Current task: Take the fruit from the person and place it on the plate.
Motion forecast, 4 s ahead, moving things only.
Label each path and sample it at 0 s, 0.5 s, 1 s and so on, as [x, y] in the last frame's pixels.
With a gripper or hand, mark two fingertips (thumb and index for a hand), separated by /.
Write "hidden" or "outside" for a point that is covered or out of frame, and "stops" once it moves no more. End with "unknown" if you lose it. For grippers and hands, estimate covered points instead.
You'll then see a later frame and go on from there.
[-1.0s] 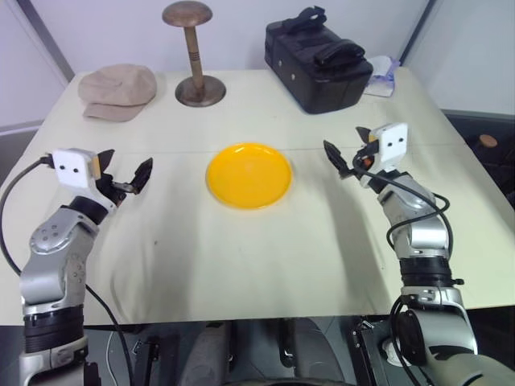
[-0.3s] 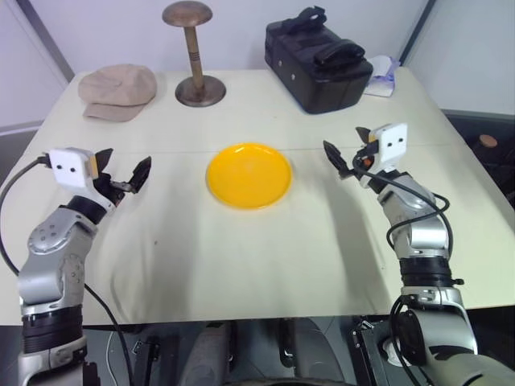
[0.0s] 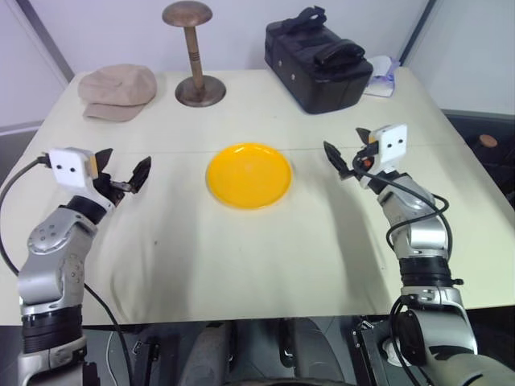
yellow banana: hidden hidden [252, 73] [195, 83] [174, 93] [167, 103] [204, 126] [240, 149] [261, 165]
left gripper: [113, 148]/[150, 156] [111, 148]/[149, 155] [109, 148]/[147, 156] [125, 133]/[161, 144] [145, 114]/[179, 129] [177, 108]/[202, 126] [203, 119]/[223, 142] [230, 131]/[243, 158] [241, 130]/[253, 162]
right gripper: [356, 128]/[323, 141] [356, 129]/[323, 142] [354, 129]/[323, 143] [337, 135]/[309, 151] [317, 142]/[292, 161] [308, 148]/[285, 168] [312, 150]/[288, 168] [317, 151]/[292, 169] [319, 152]/[294, 168]
human hand: outside outside [273, 39]/[279, 49] [216, 47]/[223, 61] [193, 56]/[201, 72] [178, 62]/[187, 78] outside outside outside

